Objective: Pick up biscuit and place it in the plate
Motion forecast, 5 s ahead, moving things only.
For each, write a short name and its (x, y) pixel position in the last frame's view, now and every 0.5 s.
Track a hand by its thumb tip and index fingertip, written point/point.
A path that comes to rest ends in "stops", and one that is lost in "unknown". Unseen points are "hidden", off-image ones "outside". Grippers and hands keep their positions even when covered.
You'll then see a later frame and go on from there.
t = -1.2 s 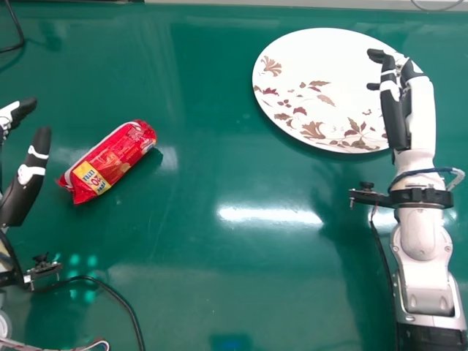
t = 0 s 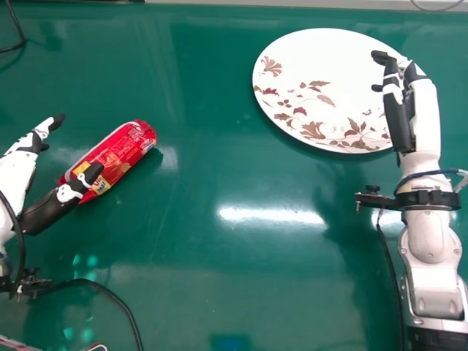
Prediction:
red biscuit packet: (109, 161) (109, 161) (109, 161) (109, 161) (109, 159) (110, 156) (110, 152) (111, 151) (111, 154) (148, 124) (216, 67)
left robot hand: (99, 166)/(63, 116) (105, 166)/(71, 121) (114, 161)/(85, 122) (124, 160)/(97, 120) (128, 158)/(103, 121) (128, 157)/(104, 126) (127, 156)/(106, 131) (127, 156)/(107, 135) (128, 158)/(107, 137) (160, 124)/(137, 110) (228, 68)/(205, 52)
right robot hand: (391, 60)/(373, 53) (398, 66)/(380, 60) (404, 70)/(387, 64) (407, 69)/(390, 63) (409, 68)/(392, 62) (410, 69)/(393, 63) (411, 69)/(394, 64) (415, 66)/(398, 61) (423, 56)/(406, 53) (419, 46)/(400, 41) (424, 45)/(404, 41)

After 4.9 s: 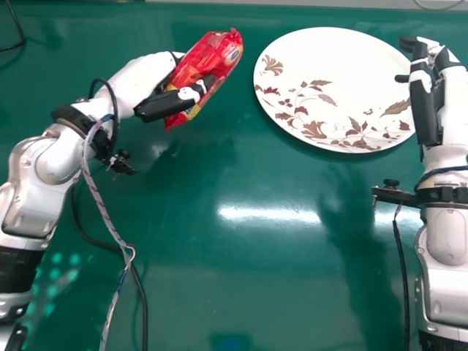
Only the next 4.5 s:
red biscuit packet: (202, 78) (262, 43) (292, 53) (307, 56) (322, 43) (320, 70) stops
left robot hand: (213, 78)/(190, 61) (276, 45)/(253, 28) (310, 53)/(290, 37) (325, 59)/(305, 41) (332, 51)/(318, 20) (322, 54)/(308, 18) (308, 42)/(294, 4) (238, 41)/(222, 1) (154, 43)/(136, 2) (109, 84)/(94, 41)
right robot hand: (420, 45)/(401, 40) (435, 50)/(414, 46) (442, 68)/(421, 61) (437, 83)/(418, 72) (428, 87)/(409, 76) (429, 83)/(410, 72) (427, 81)/(408, 70) (421, 75)/(404, 63) (414, 67)/(399, 55) (419, 64)/(402, 55)

